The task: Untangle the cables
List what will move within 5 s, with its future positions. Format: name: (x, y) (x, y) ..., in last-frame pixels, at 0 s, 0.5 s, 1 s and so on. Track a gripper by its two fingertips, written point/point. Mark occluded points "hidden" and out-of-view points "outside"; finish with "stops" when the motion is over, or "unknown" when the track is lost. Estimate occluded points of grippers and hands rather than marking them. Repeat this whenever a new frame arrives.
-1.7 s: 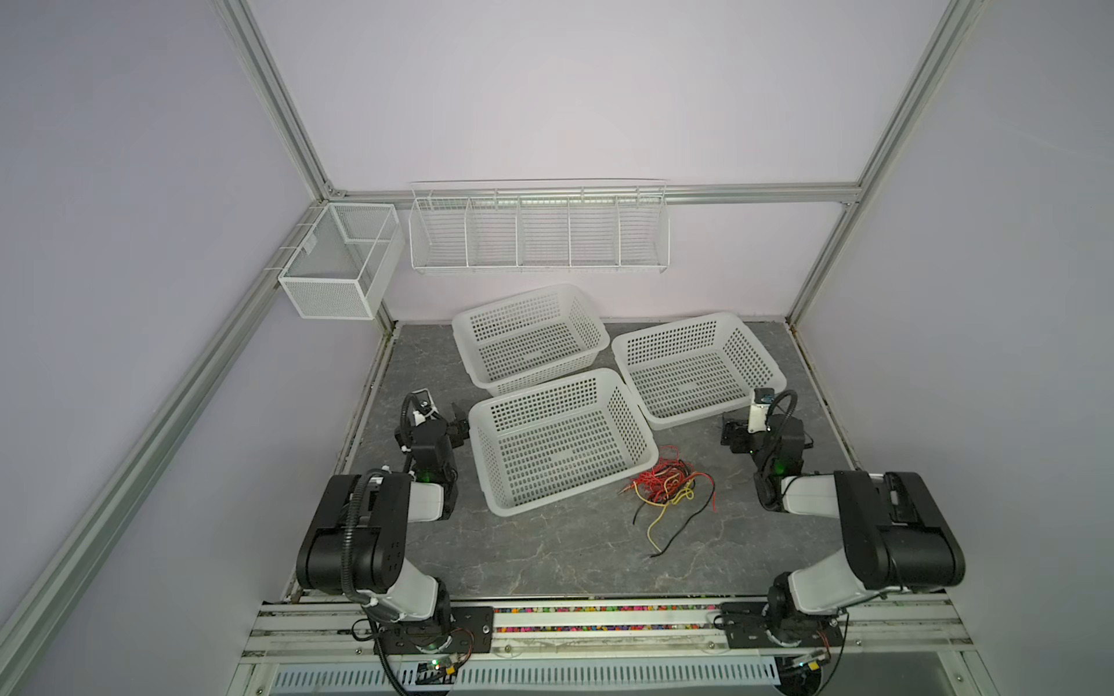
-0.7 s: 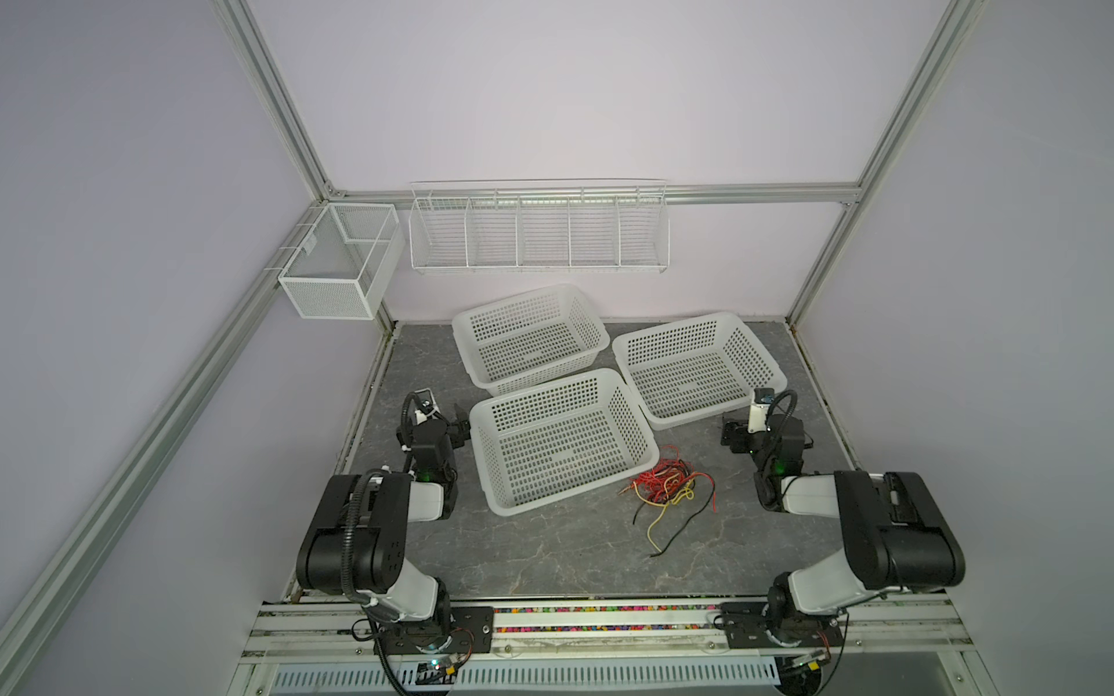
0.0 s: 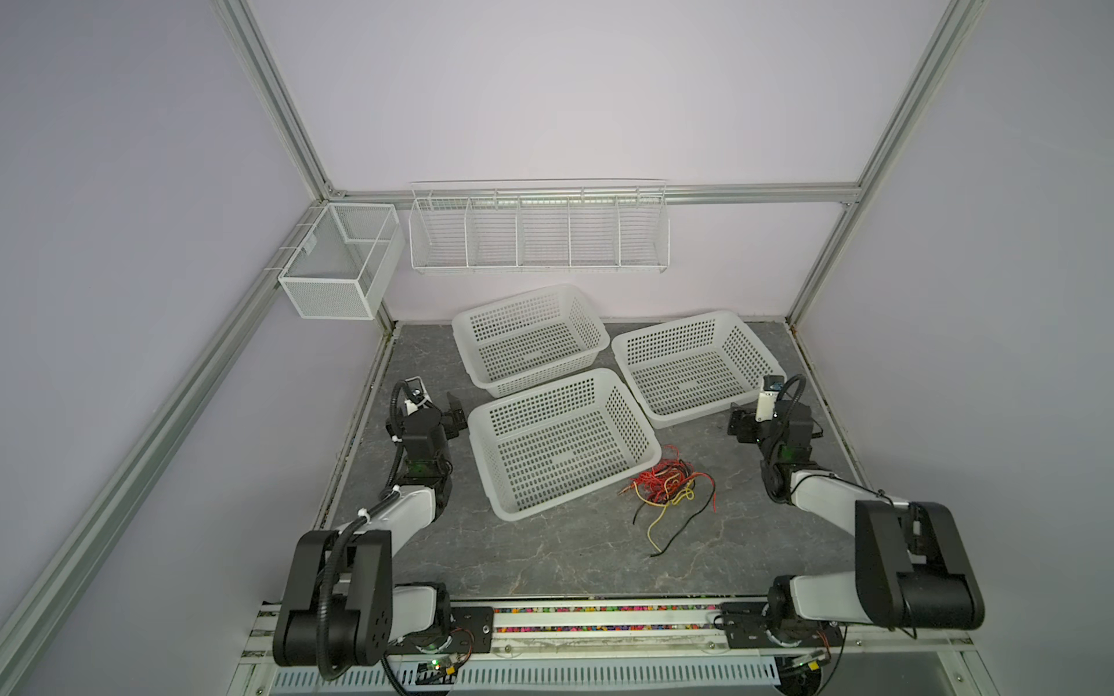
black cable: (689, 508) (689, 508) (689, 508) (689, 508) (689, 508) (689, 508) (689, 508) (683, 505) (683, 497) (700, 488) (718, 488)
yellow cable: (668, 510) (668, 510) (668, 510) (668, 510) (668, 510) (668, 510) (668, 510) (669, 507) (674, 500) (685, 496) (694, 498)
left gripper: (451, 398)/(463, 419) (471, 403)/(478, 423) (501, 410)/(503, 434) (566, 443)/(559, 479) (609, 489)/(596, 519) (625, 510)/(614, 533) (635, 507)/(624, 527) (635, 506)/(626, 524) (640, 504)/(631, 521) (654, 492)/(644, 509) (664, 480)/(654, 496)
right gripper: (733, 411)/(731, 432) (720, 414)/(722, 439) (704, 423)/(712, 453) (693, 449)/(703, 479) (700, 459)/(707, 487) (710, 467)/(716, 491) (714, 474)/(717, 491) (706, 473)/(708, 484) (701, 461)/(703, 469) (703, 437)/(705, 444) (712, 435)/(714, 442)

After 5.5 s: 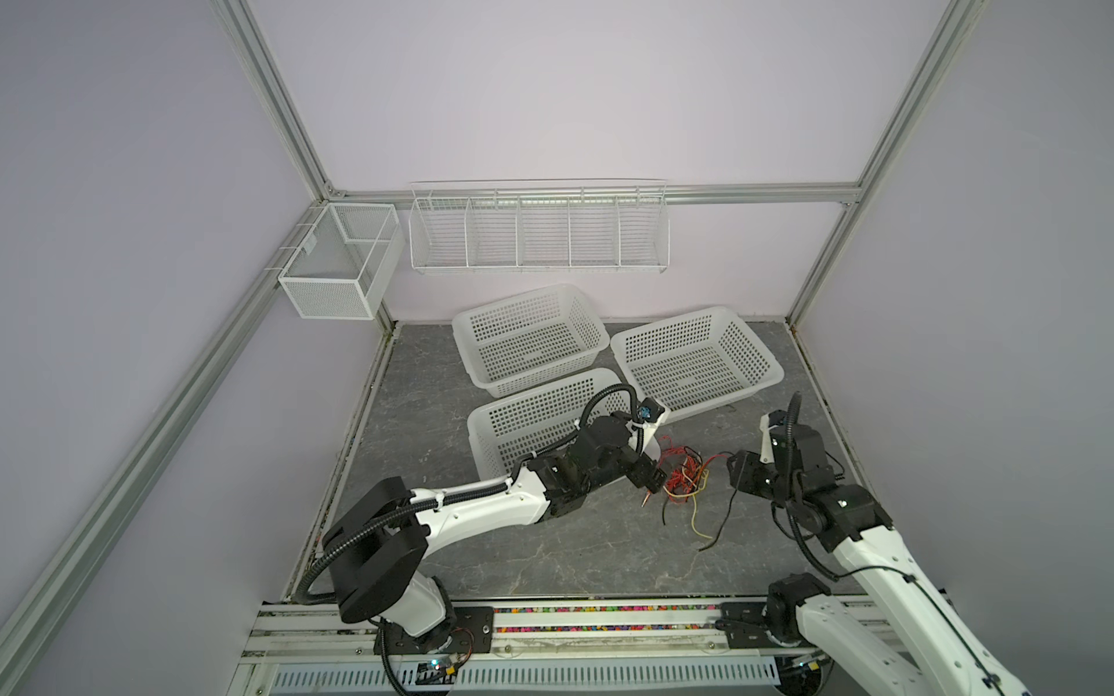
black cable: (719, 491) (715, 476) (710, 462) (702, 447) (693, 437) (691, 431) (692, 429) (693, 430) (691, 424) stops
black cable: (679, 482) (687, 479) (693, 477) (691, 480) (683, 472) (681, 465) (680, 461) (678, 456) (683, 453) stops
yellow cable: (694, 498) (702, 485) (708, 477) (708, 486) (701, 473) (695, 462) (686, 456) (681, 449) (684, 442) stops
yellow cable: (674, 482) (680, 476) (685, 472) (683, 473) (676, 463) (671, 458) (670, 456) (671, 451) (675, 446) stops
left gripper: (667, 477)/(656, 492) (667, 477)/(657, 491) (669, 474)/(661, 488) (682, 461)/(675, 472) (688, 419)/(680, 434) (688, 397)/(681, 411) (690, 397)/(683, 407) (696, 400)/(689, 410) (687, 391)/(680, 401) (665, 374)/(660, 383) (670, 376)/(665, 385)
right gripper: (728, 459)/(729, 468) (729, 448)/(731, 455) (728, 435)/(730, 442) (712, 416)/(714, 423) (699, 406)/(701, 413) (702, 422)/(707, 440) (695, 446)/(704, 473) (688, 451)/(693, 477) (696, 453)/(697, 476) (710, 459)/(710, 480) (701, 456)/(705, 481)

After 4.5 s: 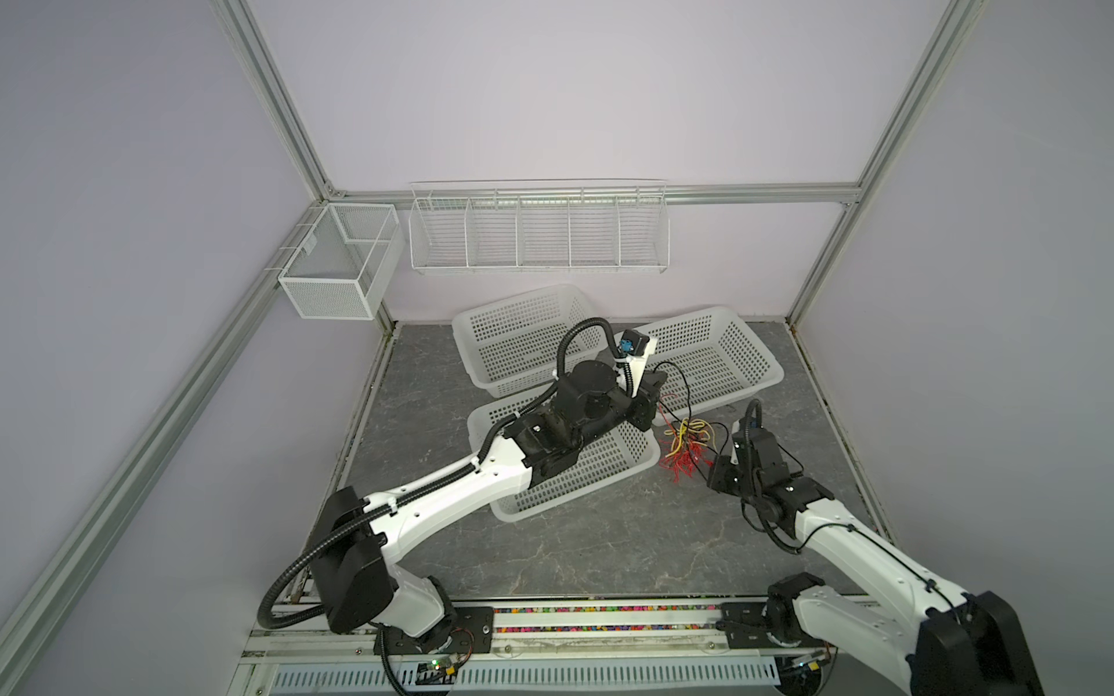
black cable: (686, 411) (686, 418) (688, 422) (696, 416) (700, 421) (700, 423) (681, 414) (633, 385) (595, 393) (591, 428) (595, 440)
black cable: (693, 451) (686, 453) (681, 453) (681, 448) (684, 453) (684, 463) (702, 470) (714, 488) stops
yellow cable: (691, 433) (683, 434) (677, 434) (675, 431) (675, 437) (679, 437) (699, 446) (717, 457) (720, 460) (724, 466) (727, 473)
yellow cable: (681, 440) (673, 442) (666, 443) (664, 441) (667, 444) (670, 444) (689, 454) (703, 462) stops
left gripper: (665, 374)/(660, 383) (670, 376)/(665, 385) (676, 376)/(671, 385) (689, 375)/(684, 385) (701, 391)/(695, 399) (693, 386)/(688, 395) (664, 367)/(660, 376) (611, 352)/(608, 361) (584, 369)/(581, 379) (594, 398)/(588, 407) (604, 422)/(591, 437)
right gripper: (710, 459)/(710, 480) (701, 456)/(705, 481) (691, 451)/(698, 479) (683, 439)/(685, 465) (687, 437)/(687, 458) (700, 445)/(700, 459) (711, 457)/(711, 467) (726, 465)/(726, 473) (728, 465)/(728, 473) (730, 457)/(729, 473) (732, 450)/(730, 473)

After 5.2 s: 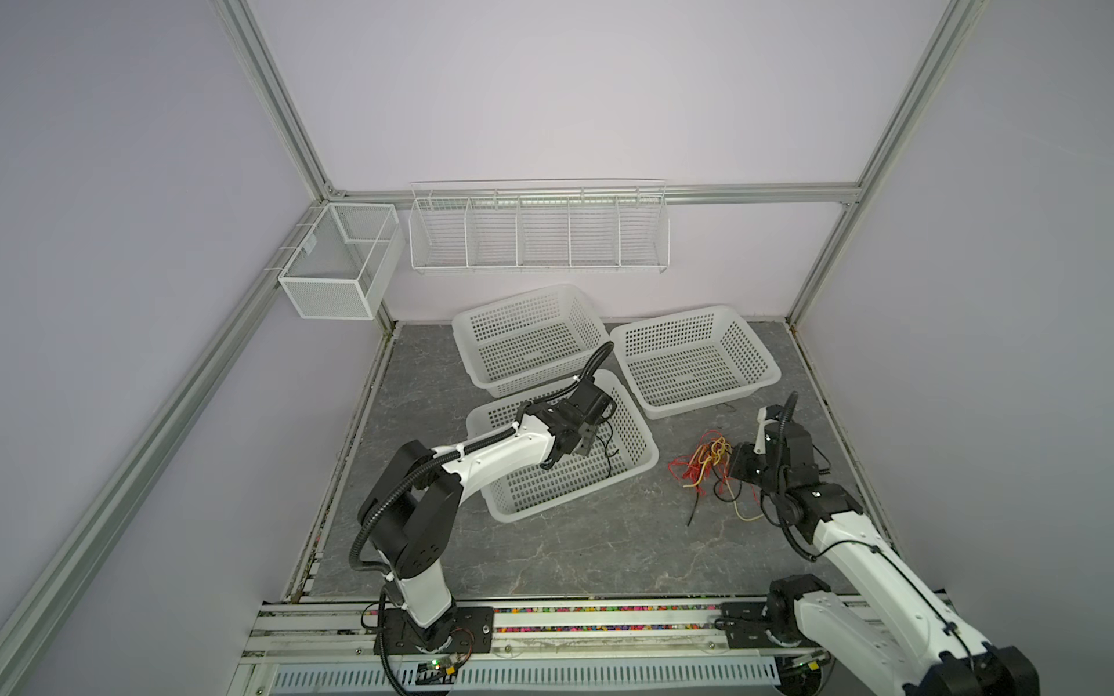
black cable: (595, 442) (590, 440) (581, 440) (574, 439) (570, 436) stops
left gripper: (606, 428)/(588, 449) (606, 426)/(590, 449) (631, 432)/(614, 458) (653, 438)/(635, 465) (663, 437)/(646, 464) (677, 438)/(659, 463) (698, 442)/(679, 463) (696, 451)/(682, 466) (694, 459)/(679, 477) (699, 461)/(684, 478) (702, 455)/(688, 470)
right gripper: (733, 449)/(731, 473) (736, 445)/(731, 470) (725, 444)/(725, 470) (714, 440)/(717, 465) (712, 437)/(713, 456) (719, 445)/(719, 460) (722, 451)/(722, 465) (736, 445)/(736, 461) stops

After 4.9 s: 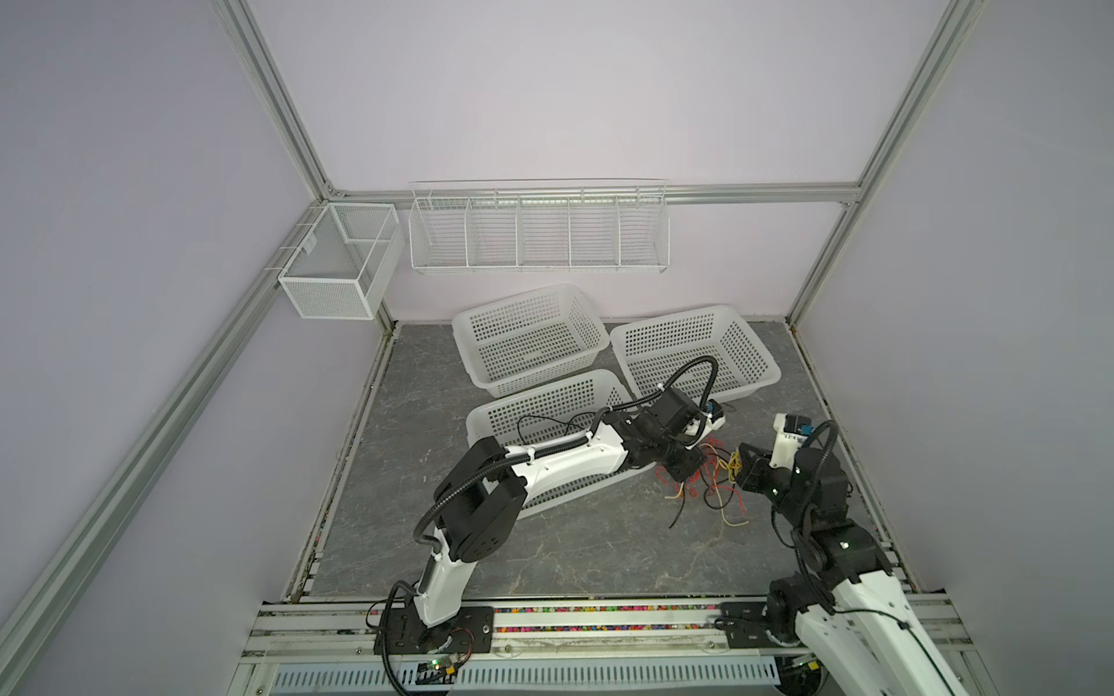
black cable: (703, 491) (701, 444) (684, 421) (670, 398) (675, 405) (675, 404) (667, 405) (619, 401) (561, 396) (503, 391) (558, 410)
yellow cable: (728, 480) (722, 473) (688, 473) (694, 461) (689, 461) (679, 459) (679, 454) (685, 448) (692, 443) (700, 438) (700, 434)
yellow cable: (689, 478) (677, 463) (663, 478) (665, 473) (663, 475) (663, 475) (666, 472) (674, 470) (683, 467) stops
red cable: (700, 470) (688, 463) (668, 466) (667, 465) (667, 463) (667, 463) (671, 460) (675, 456) (680, 452) stops
left gripper: (703, 463)/(688, 478) (700, 425)/(691, 435) (674, 376)/(668, 385) (656, 357)/(649, 365) (661, 367)/(656, 376) (660, 365)/(654, 374) (639, 361)/(634, 370) (581, 359)/(576, 368) (513, 358)/(508, 367) (446, 357)/(440, 365) (539, 389)/(535, 399)
right gripper: (741, 451)/(740, 465) (733, 465)/(731, 477) (726, 472)/(726, 482) (714, 449)/(717, 472) (694, 435)/(712, 472) (675, 454)/(698, 485) (683, 447)/(691, 468) (688, 446)/(691, 464) (692, 448)/(693, 463) (696, 449)/(694, 463) (700, 433)/(702, 444)

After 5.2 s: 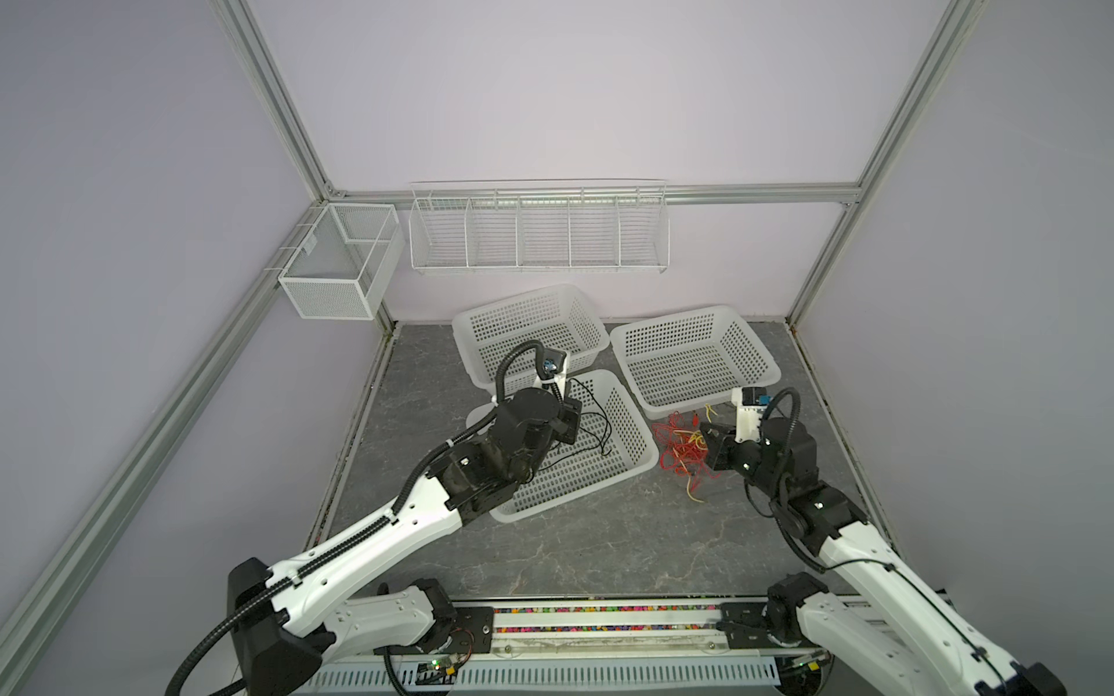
black cable: (580, 418) (571, 445) (564, 468) stops
yellow cable: (700, 432) (698, 433) (694, 419) (677, 387) (660, 389) (656, 380) stops
left gripper: (576, 402)/(573, 412) (578, 412)/(574, 423) (592, 432)/(583, 445) (610, 417)/(604, 446) (614, 413)/(604, 444) (631, 420)/(616, 449) (652, 431)/(635, 459) stops
right gripper: (701, 426)/(705, 437) (703, 430)/(707, 438) (696, 409)/(698, 418) (672, 380)/(674, 391) (660, 376)/(664, 399) (669, 386)/(678, 415) (679, 427)/(689, 453) (679, 435)/(689, 461) (679, 428)/(689, 454) (672, 432)/(684, 452) (683, 435)/(692, 452)

